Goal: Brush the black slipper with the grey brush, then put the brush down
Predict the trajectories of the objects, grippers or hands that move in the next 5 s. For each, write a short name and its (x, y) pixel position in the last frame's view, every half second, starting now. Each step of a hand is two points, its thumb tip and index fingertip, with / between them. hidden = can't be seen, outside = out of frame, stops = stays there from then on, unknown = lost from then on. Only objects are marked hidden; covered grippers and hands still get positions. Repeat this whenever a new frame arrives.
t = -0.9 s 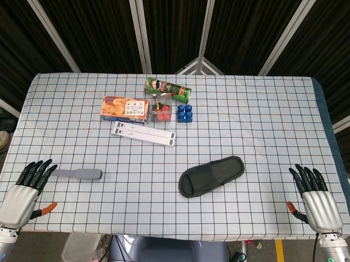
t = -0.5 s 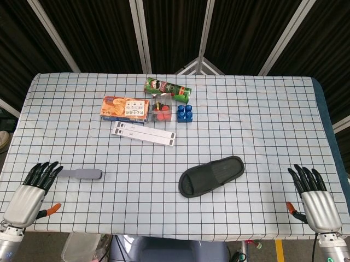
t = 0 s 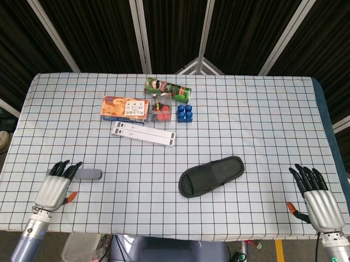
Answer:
grey brush: (75, 174) (75, 174) (75, 174) (75, 175) (75, 176) (78, 174) (89, 169) (119, 158) (141, 156) (162, 165) (178, 169)
left robot hand: (76, 193)/(82, 162) (79, 185)/(85, 159) (81, 183)/(88, 161) (83, 182)/(90, 163) (85, 182)/(91, 166) (88, 179)/(93, 166) (98, 172)/(103, 159) (127, 160)/(132, 148) (148, 158)/(153, 147) (170, 168)/(176, 157) (187, 172)/(192, 162)
right robot hand: (288, 202)/(289, 168) (288, 202)/(289, 168) (288, 202)/(289, 167) (288, 201)/(289, 167) (288, 201)/(289, 167) (287, 201)/(287, 167) (275, 199)/(272, 168) (235, 194)/(221, 179) (225, 193)/(215, 180) (223, 193)/(211, 180) (221, 194)/(208, 181)

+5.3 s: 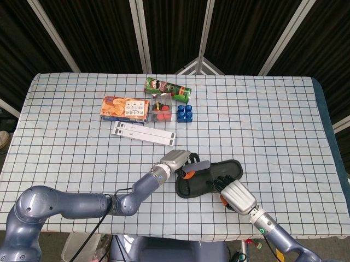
grey brush: (185, 169) (184, 172) (176, 174) (183, 171) (187, 170) (179, 171) (171, 170) (165, 166) (143, 165) (118, 170) (106, 175)
left robot hand: (194, 171)/(199, 161) (192, 175)/(197, 165) (185, 178)/(190, 167) (192, 174)/(197, 164) (195, 173)/(200, 163) (188, 175)/(192, 165) (180, 174)/(185, 164) (174, 169)/(178, 159) (152, 170)/(158, 159) (128, 177)/(135, 166) (116, 184)/(126, 167)
right robot hand: (221, 196)/(207, 182) (221, 196)/(207, 183) (221, 198)/(207, 184) (222, 200)/(208, 185) (223, 201)/(208, 186) (222, 202)/(207, 188) (221, 203)/(208, 188) (229, 198)/(216, 178) (250, 189)/(239, 163) (269, 190)/(264, 160) (276, 191)/(274, 161)

